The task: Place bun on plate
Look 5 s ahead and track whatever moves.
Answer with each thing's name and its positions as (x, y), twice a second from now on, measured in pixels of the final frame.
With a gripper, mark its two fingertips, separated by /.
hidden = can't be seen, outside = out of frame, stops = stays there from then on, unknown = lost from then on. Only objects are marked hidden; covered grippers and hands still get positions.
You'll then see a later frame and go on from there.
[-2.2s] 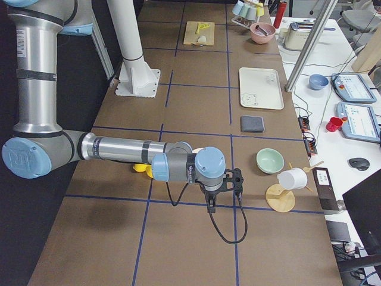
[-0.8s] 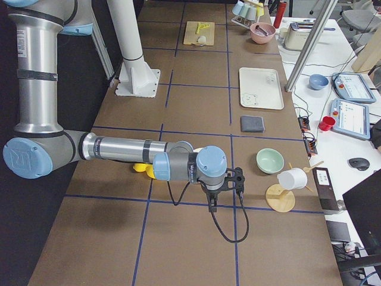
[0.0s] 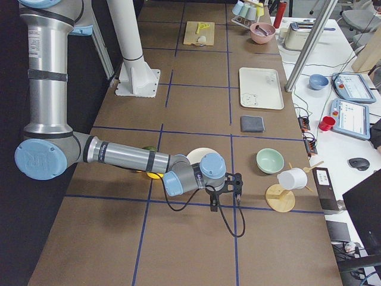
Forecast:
round cream plate: (204, 164) (204, 164) (204, 164) (204, 164) (204, 164) (211, 151) (219, 134) (225, 115) (221, 93) (217, 84) (212, 84)
robot's right gripper: (216, 186)/(215, 206) (210, 177)/(209, 195) (205, 175)/(204, 193) (202, 177)/(202, 192) (202, 180)/(201, 187) (201, 182)/(201, 183) (212, 164)/(212, 165) (227, 128)/(227, 129) (220, 101)/(220, 102) (210, 93)/(210, 93) (204, 91)/(204, 91)

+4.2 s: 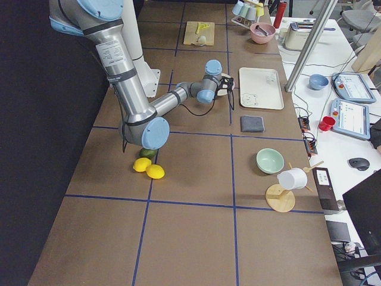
round cream plate: (220, 85) (215, 84) (210, 84) (206, 83) stops
robot's left gripper: outside outside outside outside outside (213, 2)/(213, 7) (208, 16)/(209, 22) (205, 26)/(206, 32) (202, 33)/(203, 39) (201, 35)/(202, 41) (201, 36)/(202, 42)
robot's right gripper: (216, 96)/(216, 96) (207, 91)/(207, 92) (203, 92)/(203, 92) (203, 90)/(202, 94) (207, 80)/(204, 91) (215, 84)/(215, 96) (220, 104)/(224, 118) (216, 131)/(222, 147) (212, 148)/(217, 165) (211, 151)/(215, 169) (210, 152)/(214, 170)

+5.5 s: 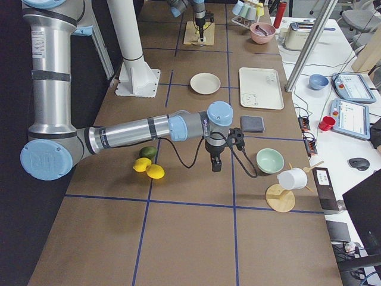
white bun: (202, 40) (202, 40) (202, 40) (203, 40) (206, 39) (207, 41) (204, 55) (201, 69) (202, 78) (204, 83) (204, 83)
robot's left gripper: (201, 37)/(201, 42) (201, 38)/(202, 42) (201, 39)/(201, 41) (201, 39)/(201, 40) (203, 36)/(203, 38) (207, 40)/(207, 42) (204, 55)/(205, 57) (202, 70)/(202, 72) (201, 79)/(201, 81) (203, 82)/(204, 84) (203, 79)/(204, 86)
robot's right gripper: (210, 152)/(214, 170) (211, 152)/(215, 170) (211, 151)/(214, 169) (211, 151)/(215, 169) (210, 155)/(214, 174) (203, 166)/(206, 186) (200, 176)/(202, 197) (201, 180)/(202, 202) stops

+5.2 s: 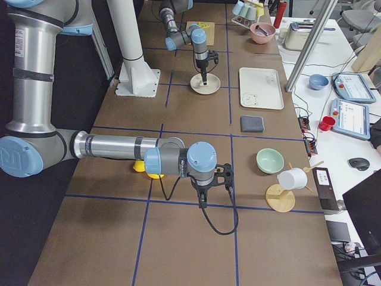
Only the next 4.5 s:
robot's left gripper: (204, 77)/(205, 85) (209, 63)/(210, 71) (217, 34)/(215, 41) (224, 8)/(221, 14) outside/(218, 1) outside/(212, 1) stops
robot's right gripper: (202, 180)/(203, 202) (202, 181)/(203, 203) (208, 181)/(210, 202) stops

